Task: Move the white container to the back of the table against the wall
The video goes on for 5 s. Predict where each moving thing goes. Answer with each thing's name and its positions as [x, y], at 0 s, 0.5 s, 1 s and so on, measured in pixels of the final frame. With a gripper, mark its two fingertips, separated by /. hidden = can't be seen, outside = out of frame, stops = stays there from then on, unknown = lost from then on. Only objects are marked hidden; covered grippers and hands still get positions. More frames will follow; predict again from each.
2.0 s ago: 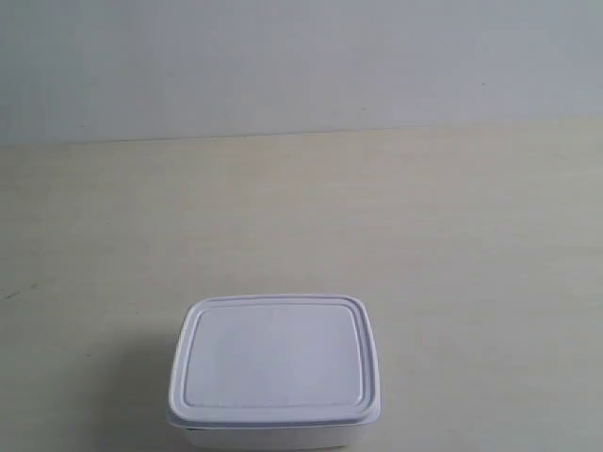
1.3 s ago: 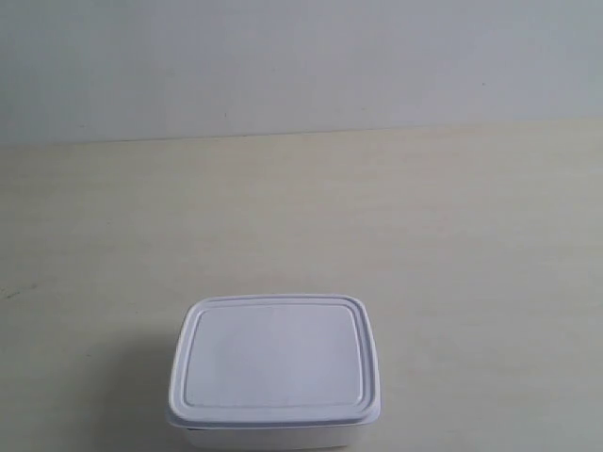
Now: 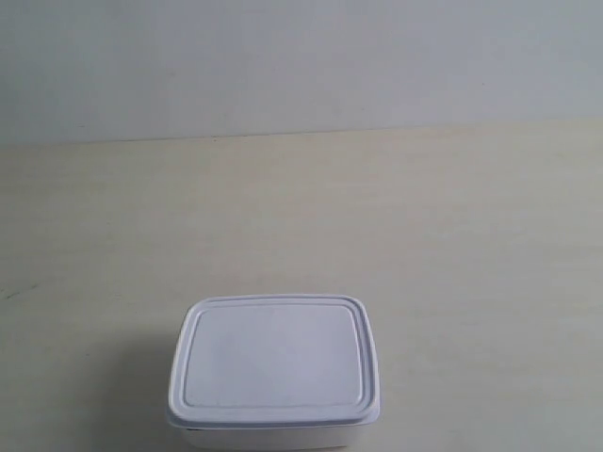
robot's left gripper: outside outside outside [57, 205]/[57, 205] [104, 105]/[104, 105] [198, 151]/[199, 151] [224, 181]/[224, 181] [276, 260]/[276, 260] [261, 387]/[262, 388] [213, 450]/[214, 450] [195, 443]/[196, 443]
robot's right gripper: outside outside outside [481, 107]/[481, 107] [417, 42]/[417, 42] [418, 69]/[419, 69] [361, 144]/[362, 144] [310, 270]/[311, 269] [308, 358]/[308, 358] [340, 447]/[341, 447] [350, 450]/[350, 449]

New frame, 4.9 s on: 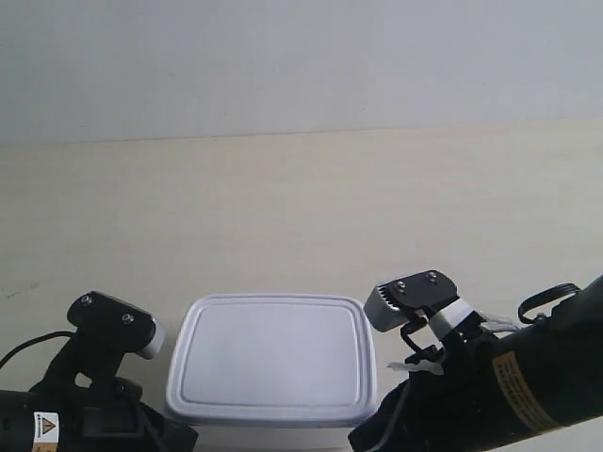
white lidded container: [272, 370] [270, 369] [268, 366] [272, 361] [275, 353] [278, 333] [281, 313] [285, 302] [292, 291] [298, 282] [293, 264]
robot's left gripper: [196, 444]/[197, 445] [192, 439]/[193, 440] [187, 428]/[187, 429] [201, 431]/[201, 431] [207, 417]/[208, 418] [216, 399]/[217, 399] [210, 368]/[210, 369] [221, 375]/[222, 376] [242, 348]/[242, 349] [250, 350]/[250, 350] [243, 327]/[243, 327]
robot's right gripper: [348, 446]/[349, 446] outside [351, 444]/[351, 443] [344, 450]/[345, 449] [342, 439]/[343, 439] [324, 407]/[325, 407] [333, 366]/[334, 366] [324, 345]/[325, 345] [317, 333]/[317, 333] [326, 323]/[327, 323] [325, 297]/[325, 296]

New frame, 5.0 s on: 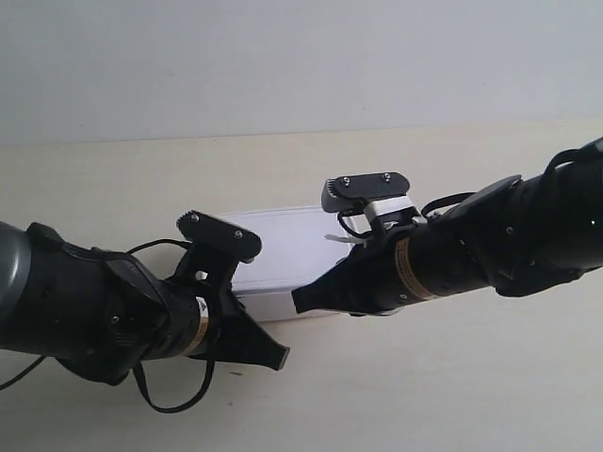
white lidded container: [293, 264] [291, 253] [289, 240] [287, 228] [289, 217] [290, 207] [289, 195] [286, 184] [285, 176] [286, 173] [289, 168]
robot's left gripper: [243, 327]/[243, 327] [245, 307]/[246, 307] [238, 279]/[238, 279] [245, 275]/[246, 275] [237, 258]/[238, 258] [243, 256]/[244, 256] [242, 231]/[243, 231] [234, 218]/[235, 219] [237, 205]/[237, 205] [236, 205]/[237, 205] [242, 196]/[242, 197]
robot's right gripper: [325, 297]/[325, 296] [312, 291]/[313, 291] [299, 268]/[300, 268] [296, 258]/[296, 258] [306, 243]/[306, 243] [306, 227]/[307, 227] [307, 223]/[307, 223] [320, 204]/[320, 204] [311, 212]/[312, 212] [308, 202]/[308, 202] [324, 197]/[325, 197]

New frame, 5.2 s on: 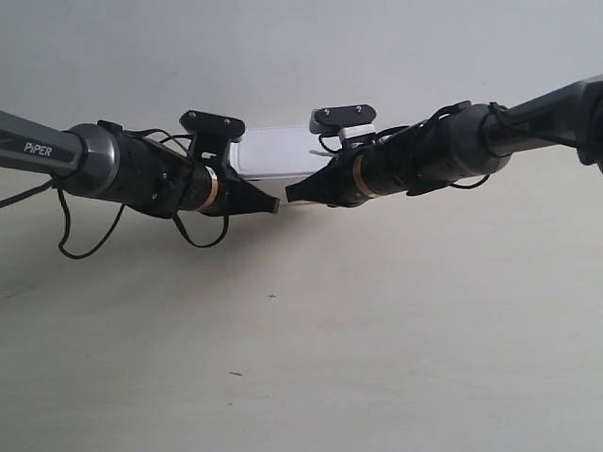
white lidded container: [291, 166] [291, 160] [294, 155] [297, 152] [300, 151] [301, 150] [301, 148] [300, 145] [299, 142] stops
robot's left gripper: [245, 198]/[245, 198] [241, 191]/[242, 191] [244, 179]/[244, 179] [249, 177]/[249, 177] [255, 197]/[256, 197] [270, 182]/[270, 182] [266, 173]/[266, 173] [268, 171]/[269, 171] [269, 168]/[269, 168] [267, 164]/[267, 164] [266, 158]/[266, 158]
robot's right gripper: [316, 194]/[316, 194] [309, 189]/[310, 189] [306, 184]/[306, 184] [311, 182]/[311, 182] [320, 181]/[321, 181] [322, 180]/[323, 180] [328, 176]/[329, 175] [329, 156]/[330, 156] [330, 159]/[330, 158] [327, 154]/[328, 154] [324, 165]/[325, 165]

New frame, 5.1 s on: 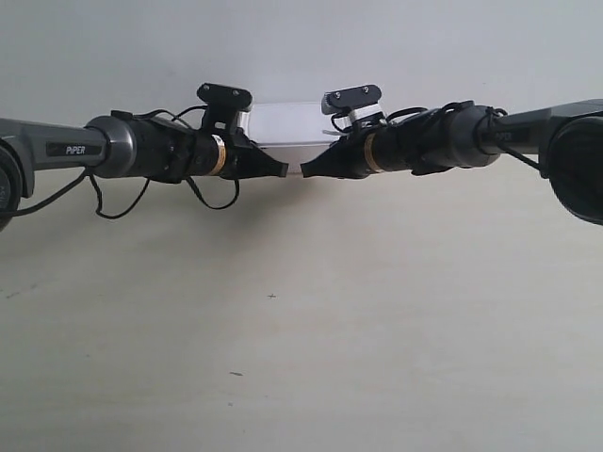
robot's left gripper: [266, 160]/[266, 160] [263, 165]/[263, 165] [265, 163]/[265, 163] [248, 168]/[249, 168] [237, 180]/[238, 180] [192, 171]/[193, 171] [164, 206]/[164, 206] [151, 282]/[152, 283] [164, 410]/[165, 411] outside outside
robot's right gripper: [324, 163]/[324, 163] [323, 157]/[324, 156] [323, 156]/[324, 156] [321, 164]/[321, 164] [331, 178]/[332, 178] [384, 176]/[384, 176] [420, 158]/[421, 157] [473, 221]/[474, 220] [511, 322]/[512, 321] [579, 416]/[580, 414] outside

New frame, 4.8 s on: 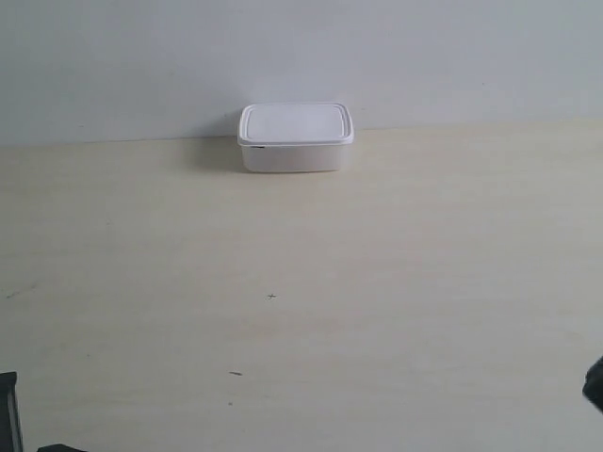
robot's left gripper: outside outside outside outside outside outside outside [63, 291]/[64, 291] outside stops
robot's right gripper: [588, 380]/[588, 378] outside outside outside outside outside outside outside outside stops

